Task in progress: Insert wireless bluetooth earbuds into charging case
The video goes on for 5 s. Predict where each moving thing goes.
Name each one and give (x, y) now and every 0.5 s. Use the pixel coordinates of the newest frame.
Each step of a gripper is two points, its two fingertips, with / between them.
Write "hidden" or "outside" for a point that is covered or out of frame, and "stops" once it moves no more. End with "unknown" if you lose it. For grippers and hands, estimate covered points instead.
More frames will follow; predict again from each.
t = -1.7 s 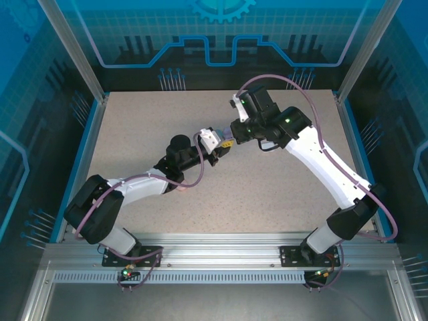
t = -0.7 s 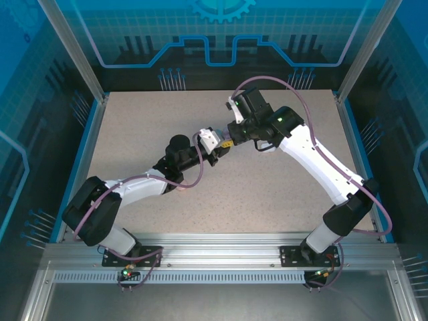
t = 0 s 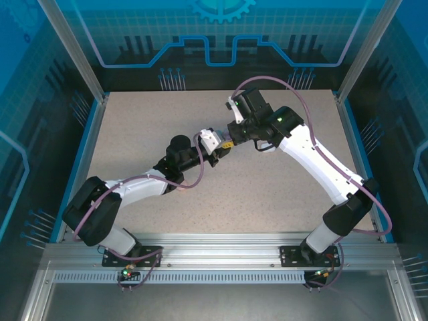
robot's right gripper: (236, 127)/(237, 126) (236, 129)/(237, 129) (236, 129)/(238, 129) (233, 129)/(235, 128) (234, 127)/(235, 127) (236, 126)/(237, 125) (237, 126)/(238, 125) (236, 128)/(237, 127) (230, 129)/(235, 127) (229, 115)/(244, 112) (240, 101)/(255, 101)

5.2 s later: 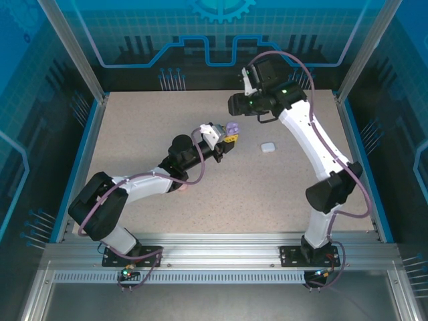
purple earbud charging case: (233, 130) (237, 134) (241, 131) (242, 138) (244, 145) (245, 150) hidden (245, 150) stops
robot's left gripper: (234, 129)/(237, 134) (238, 133)/(241, 137) (241, 130)/(244, 133) (251, 143)/(255, 143) (243, 154)/(249, 152) (231, 151)/(243, 148) (201, 121)/(221, 117) (151, 128)/(169, 116) (129, 127)/(143, 110) stops
robot's right gripper: (235, 103)/(249, 104) (236, 117)/(249, 117) (265, 122)/(279, 126) (276, 136)/(290, 142) (276, 137)/(289, 143) (275, 136)/(290, 143) (250, 148)/(267, 153) (204, 163)/(227, 168) (176, 173)/(195, 178) (175, 178)/(192, 182) (180, 179)/(191, 181)

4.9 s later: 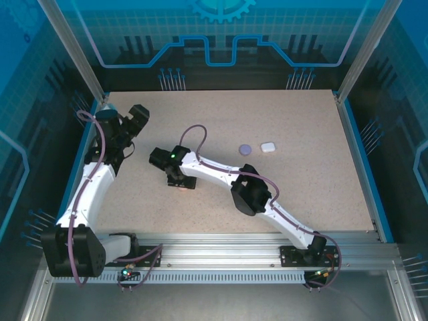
pink earbud charging case: (182, 185) (203, 177) (227, 181) (227, 182) (227, 182) (229, 180) (231, 169) (224, 153) (219, 151) stops
robot's left gripper: (129, 128)/(143, 110) (142, 127)/(156, 112) (170, 132)/(186, 122) (177, 135)/(193, 125) (177, 136)/(193, 126) (177, 147)/(193, 137) (183, 158)/(198, 151) (200, 160)/(214, 156) (208, 157)/(217, 154) (214, 152)/(220, 150) (215, 151)/(218, 150)
robot's right gripper: (179, 179)/(190, 182) (198, 172)/(210, 172) (222, 176)/(234, 176) (221, 180)/(236, 180) (222, 180)/(236, 180) (227, 176)/(236, 177) (229, 163)/(238, 167) (221, 144)/(228, 151) (218, 144)/(224, 151) stops

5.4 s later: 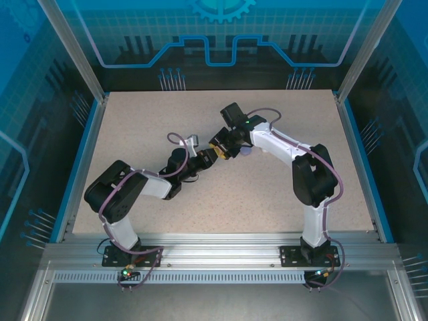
pink earbud charging case: (217, 152) (219, 150) (218, 149) (218, 150) (218, 149) (218, 147) (218, 146) (218, 145) (219, 145) stops
robot's left gripper: (215, 151)/(218, 150) (216, 151)/(218, 151) (217, 146)/(220, 147) (217, 151)/(219, 151) (216, 150)/(218, 150) (217, 147)/(219, 148) (217, 145)/(219, 146) (218, 146)/(220, 146) (219, 145)/(221, 146) (221, 143)/(223, 143) (223, 144)/(224, 145)
robot's right gripper: (215, 144)/(221, 151) (226, 120)/(236, 134) (234, 138)/(245, 141) (230, 141)/(239, 143) (225, 143)/(233, 145) (236, 142)/(244, 146) (223, 140)/(231, 141) (225, 141)/(232, 143) (233, 140)/(240, 143) (231, 143)/(236, 144) (228, 142)/(232, 143)

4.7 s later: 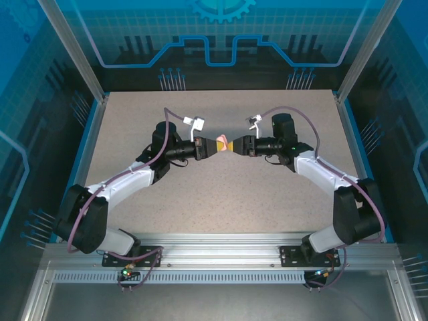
pink earbud charging case: (221, 143) (223, 144) (223, 144) (227, 135) (225, 130) (222, 134) stops
robot's left gripper: (221, 143)/(223, 143) (223, 144)/(225, 145) (223, 144)/(225, 144) (206, 123)/(219, 128) (213, 134)/(220, 138) (217, 137)/(221, 139) stops
robot's right gripper: (229, 143)/(234, 144) (227, 142)/(230, 142) (229, 142)/(229, 142) (234, 132)/(234, 132) (231, 127)/(231, 127) (226, 130)/(226, 130) stops

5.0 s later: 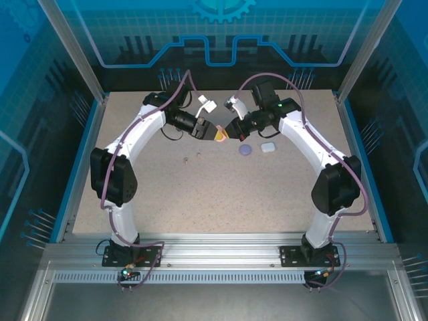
pink earbud charging case: (221, 134) (221, 132) (222, 132) (222, 132) (220, 135) (217, 138) (201, 129) (181, 113) (168, 106) (163, 104) (163, 104)
robot's left gripper: (219, 137)/(222, 139) (219, 136)/(222, 138) (220, 136)/(222, 137) (220, 136)/(222, 138) (221, 136)/(222, 137) (218, 141)/(219, 142) (200, 133)/(202, 136) (179, 111)/(183, 114) (167, 107)/(172, 109) (162, 106)/(167, 107) (163, 106)/(168, 107)
robot's right gripper: (226, 131)/(226, 131) (226, 129)/(226, 129) (227, 129)/(227, 129) (227, 129)/(227, 129) (228, 129)/(228, 129) (226, 123)/(234, 119) (241, 110)/(253, 111) (217, 140)/(230, 142) (205, 140)/(218, 143) (198, 146)/(209, 148) (196, 149)/(205, 150)

